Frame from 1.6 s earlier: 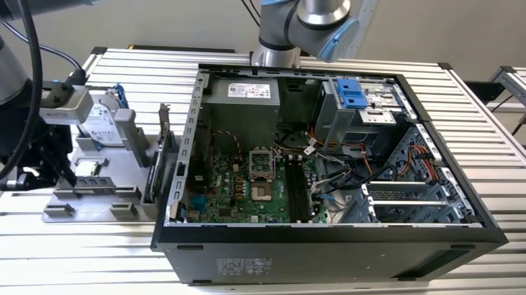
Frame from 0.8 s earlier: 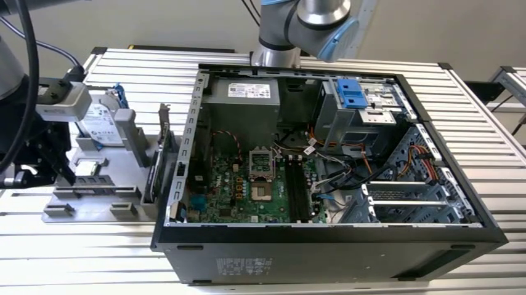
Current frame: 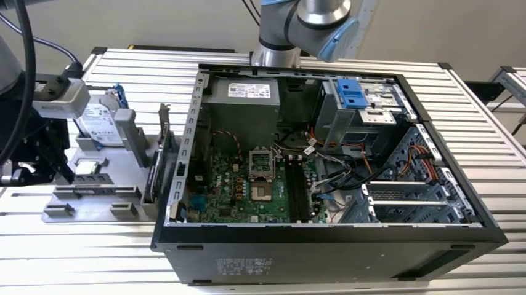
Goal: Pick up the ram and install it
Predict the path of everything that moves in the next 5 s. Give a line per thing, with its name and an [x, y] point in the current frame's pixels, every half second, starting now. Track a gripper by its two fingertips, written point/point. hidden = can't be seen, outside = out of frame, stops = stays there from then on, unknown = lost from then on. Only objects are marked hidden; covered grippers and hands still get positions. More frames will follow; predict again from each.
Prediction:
RAM stick: [67, 179] [66, 178] [65, 177] [64, 175] [62, 174] [61, 173] [60, 172] [59, 171] [58, 169] stops
gripper: [66, 181]/[66, 181] [65, 180]/[65, 180] [64, 179]/[64, 179] [63, 178]/[63, 178] [62, 176]/[62, 176] [61, 175]/[61, 175] [59, 174]/[59, 174] [58, 172]/[58, 172] [57, 171]/[57, 171] stops

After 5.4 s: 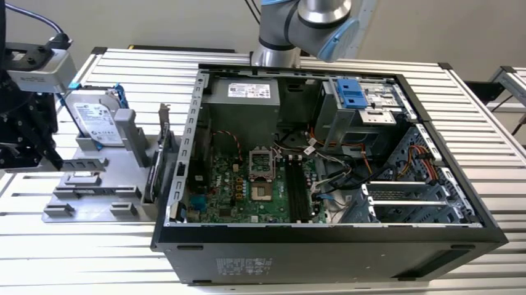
RAM stick: [54, 166] [52, 164] [51, 163] [50, 161] [48, 160] [47, 159] [46, 157] [44, 156] [43, 154] stops
gripper: [54, 167]/[54, 167] [53, 166]/[53, 166] [51, 165]/[51, 165] [50, 163]/[50, 163] [49, 162]/[49, 162] [48, 161]/[48, 161] [46, 159]/[46, 159] [45, 157]/[45, 157] [44, 156]/[44, 156] stops

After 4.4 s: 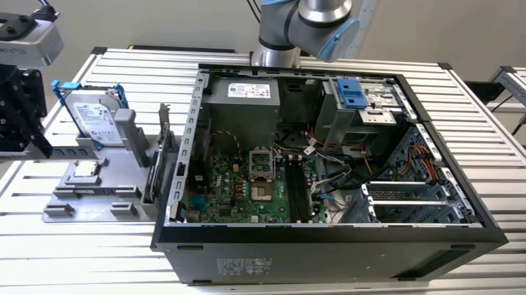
RAM stick: [42, 153] [41, 152] [39, 150] [38, 148] [36, 147] [35, 145] [33, 144] [31, 142] [29, 140] [28, 138] [26, 136]
gripper: [43, 155]/[43, 155] [41, 153]/[41, 153] [40, 152]/[40, 152] [39, 151]/[39, 151] [38, 149]/[38, 149] [37, 148]/[37, 148] [35, 146]/[35, 146] [33, 144]/[33, 144] [31, 142]/[31, 142] [29, 140]/[29, 140] [27, 137]/[27, 137]

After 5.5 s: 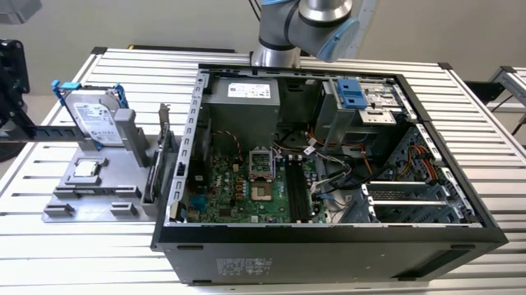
RAM stick: [24, 134] [22, 131] [20, 129] [18, 127] [17, 124] [15, 122] [14, 121] [14, 121] [16, 121] [19, 121] [22, 121]
gripper: [25, 135]/[25, 135] [24, 133]/[24, 133] [21, 130]/[21, 130] [19, 128]/[19, 128] [17, 126]/[17, 126] [15, 124]/[15, 124] [14, 123]/[14, 123] [14, 123]/[14, 123] [17, 123]/[17, 123] [22, 123]/[22, 123] [26, 123]/[26, 123]

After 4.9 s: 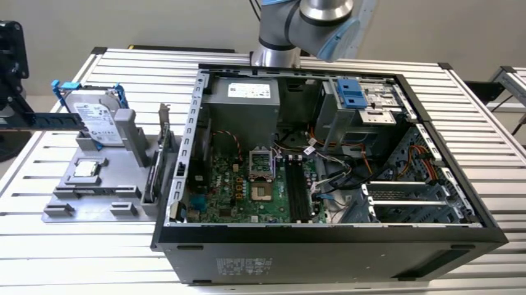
RAM stick: [21, 121] [26, 121] [30, 122] [34, 122] [39, 122] [43, 122] [46, 122] [50, 122] [54, 122] [58, 122] [62, 122]
gripper: [25, 123]/[25, 123] [29, 123]/[29, 123] [33, 123]/[33, 123] [38, 124]/[38, 124] [42, 124]/[42, 124] [47, 124]/[47, 124] [52, 124]/[52, 124] [56, 124]/[56, 124] [60, 124]/[60, 124] [64, 124]/[64, 124] [68, 124]/[68, 124]

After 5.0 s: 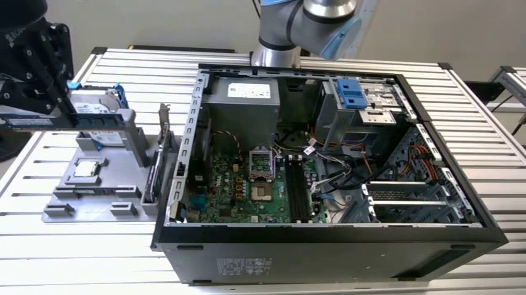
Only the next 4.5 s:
RAM stick: [62, 122] [67, 122] [71, 122] [76, 122] [81, 122] [85, 123] [90, 123] [95, 123] [99, 123] [102, 123]
gripper: [68, 124]/[68, 124] [73, 124]/[73, 124] [77, 124]/[77, 124] [82, 124]/[82, 124] [86, 124]/[86, 124] [91, 124]/[91, 124] [96, 124]/[96, 124] [100, 124]/[100, 124] [104, 124]/[104, 124] [109, 124]/[109, 124]

